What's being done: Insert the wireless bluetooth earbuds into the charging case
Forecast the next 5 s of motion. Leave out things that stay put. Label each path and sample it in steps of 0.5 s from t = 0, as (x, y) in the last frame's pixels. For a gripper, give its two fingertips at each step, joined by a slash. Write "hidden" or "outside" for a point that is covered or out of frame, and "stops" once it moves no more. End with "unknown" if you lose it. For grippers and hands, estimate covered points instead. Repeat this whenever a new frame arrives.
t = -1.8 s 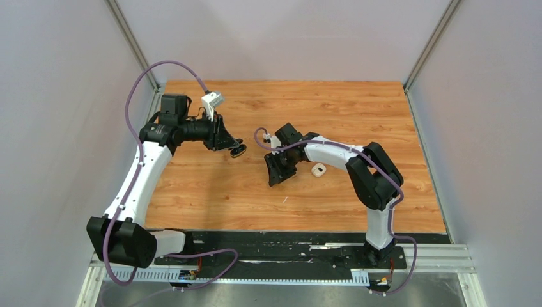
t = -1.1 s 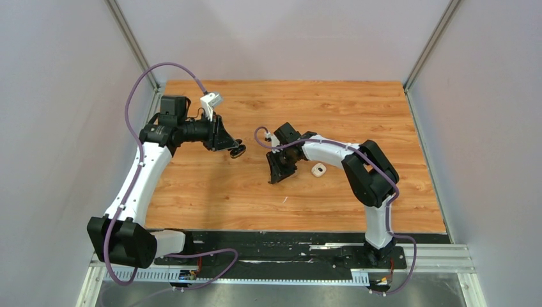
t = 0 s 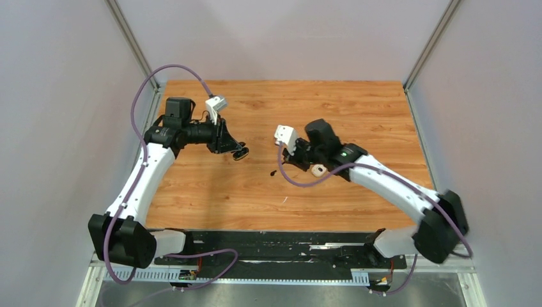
black charging case: (240, 152) (252, 152) (263, 153) (264, 154) (265, 156) (265, 157) (266, 158) (266, 159) (253, 152) (239, 144) (220, 127)
black earbud: hidden hidden (276, 144) (271, 145) (272, 148) (272, 150) (271, 151) (267, 190) hidden hidden hidden
robot's left gripper: (239, 145)/(242, 147) (257, 146)/(259, 149) (263, 145)/(265, 148) (265, 146)/(266, 149) (266, 148)/(267, 151) (267, 150)/(267, 153) (267, 150)/(267, 153) (267, 150)/(267, 153) (258, 144)/(260, 147) (237, 139)/(240, 141) (217, 129)/(221, 131)
robot's right gripper: (286, 161)/(286, 160) (288, 147)/(288, 146) (277, 141)/(277, 140) (272, 147)/(272, 146) (273, 151)/(273, 149) (273, 150)/(273, 149) (272, 151)/(272, 150) (273, 151)/(272, 150) (278, 152)/(278, 148) (276, 168)/(276, 160) (256, 182)/(253, 174)

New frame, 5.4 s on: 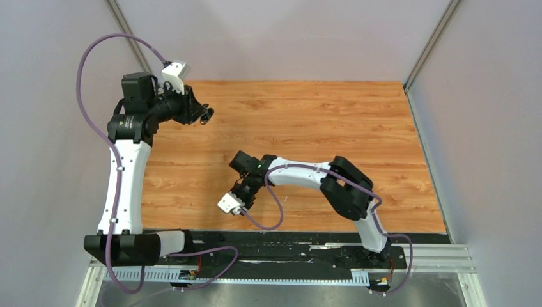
robot's left gripper: (202, 107)/(206, 109) (193, 110)/(197, 112) (195, 114)/(199, 115) (197, 118)/(201, 119) (195, 112)/(200, 114) (195, 108)/(200, 109) (197, 108)/(201, 110) (198, 110)/(203, 111) (199, 110)/(204, 112) (198, 99)/(203, 101) (198, 101)/(203, 102)
robot's right gripper: (236, 214)/(228, 208) (228, 234)/(219, 229) (226, 239)/(217, 236) (226, 240)/(223, 239) (226, 239)/(224, 237) (225, 224)/(221, 220) (235, 237)/(229, 233) (237, 240)/(229, 237) (237, 239)/(234, 238) (244, 226)/(241, 224) (275, 207)/(273, 205)

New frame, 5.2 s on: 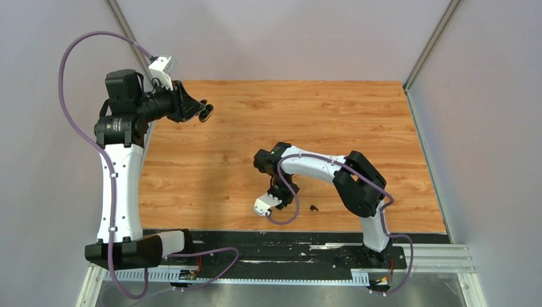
black charging case: (205, 111) (209, 127) (218, 137) (223, 138) (223, 137) (223, 137) (233, 139) (246, 140) (259, 142) (269, 138) (269, 138)
black earbud: (313, 208) (323, 208) (323, 208) hidden hidden hidden hidden hidden (290, 137) (271, 142) hidden
robot's left gripper: (200, 104)/(204, 105) (203, 117)/(207, 118) (216, 129)/(219, 131) (221, 131)/(224, 133) (221, 131)/(224, 133) (221, 130)/(224, 133) (221, 130)/(224, 133) (225, 131)/(227, 133) (257, 135)/(259, 137) (270, 129)/(272, 132) (272, 130)/(273, 132)
robot's right gripper: (290, 204)/(289, 203) (293, 186)/(287, 180) (322, 198)/(315, 188) (319, 200)/(313, 195) (325, 210)/(318, 204) (323, 212)/(317, 208) (322, 212)/(319, 209) (308, 191)/(306, 188) (289, 140)/(290, 135) (270, 143)/(270, 139) (269, 135)/(271, 130)

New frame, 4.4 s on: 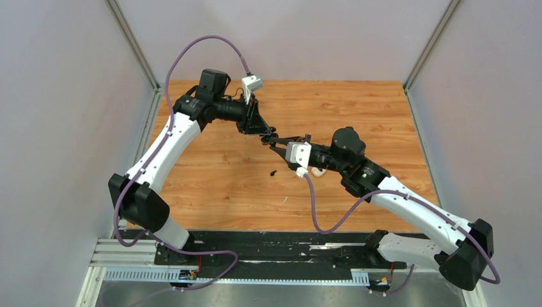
black charging case: (269, 137) (269, 138) (269, 138) (269, 136) (268, 135) (268, 135) (268, 134) (268, 133) (256, 138) (248, 145) (243, 142)
black earbud: (271, 142) hidden hidden hidden hidden hidden (290, 176) (303, 173) (304, 168) stops
robot's left gripper: (270, 130)/(271, 132) (271, 130)/(273, 132) (272, 130)/(274, 132) (272, 126)/(273, 128) (271, 126)/(273, 128) (271, 124)/(272, 126) (270, 125)/(272, 127) (268, 125)/(270, 127) (254, 131)/(257, 133) (247, 137)/(249, 139) (243, 135)/(245, 137)
robot's right gripper: (271, 146)/(271, 141) (269, 135)/(270, 130) (270, 135)/(271, 131) (271, 134)/(272, 129) (272, 130)/(273, 126) (272, 129)/(273, 125) (272, 135)/(275, 122) (276, 131)/(281, 114) (310, 157)/(312, 150) (308, 160)/(306, 153) (306, 169)/(302, 162)

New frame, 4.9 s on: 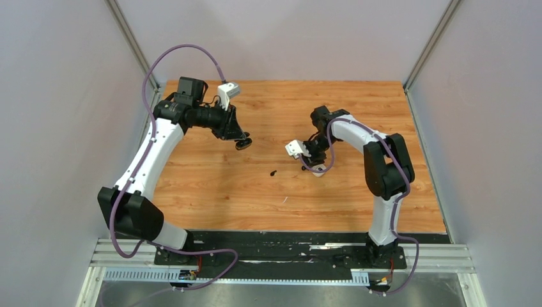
black charging case: (243, 142) (243, 142) (242, 142) (250, 138) (259, 133) (268, 129) stops
robot's left gripper: (243, 135)/(245, 137) (242, 134)/(244, 136) (242, 134)/(244, 136) (251, 130)/(253, 131) (264, 122)/(266, 123) (268, 121)/(269, 122) stops
robot's right gripper: (307, 168)/(303, 162) (305, 171)/(301, 166) (303, 168)/(301, 166) (291, 126)/(292, 123) (274, 125)/(275, 121) stops

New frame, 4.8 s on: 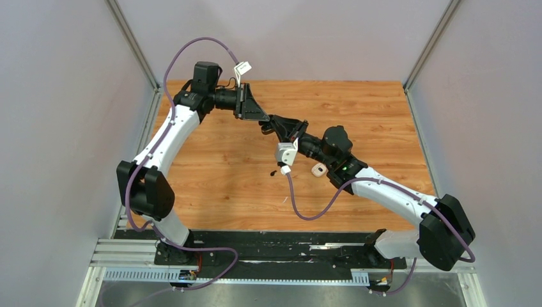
black charging case: (268, 127) (268, 126) (268, 126) (268, 126) (265, 127) (246, 132) (241, 134) (236, 135) stops
robot's left gripper: (269, 118)/(270, 118) (268, 117)/(269, 118) (268, 117)/(269, 117) (268, 117)/(269, 117) (266, 119)/(268, 119) (243, 124)/(245, 125) (231, 128)/(233, 129) stops
robot's right gripper: (272, 121)/(273, 119) (272, 126)/(274, 119) (270, 125)/(273, 112) (271, 128)/(274, 111) (288, 127)/(296, 109) (289, 157)/(290, 147) (281, 168)/(278, 161) (273, 175)/(270, 169) stops

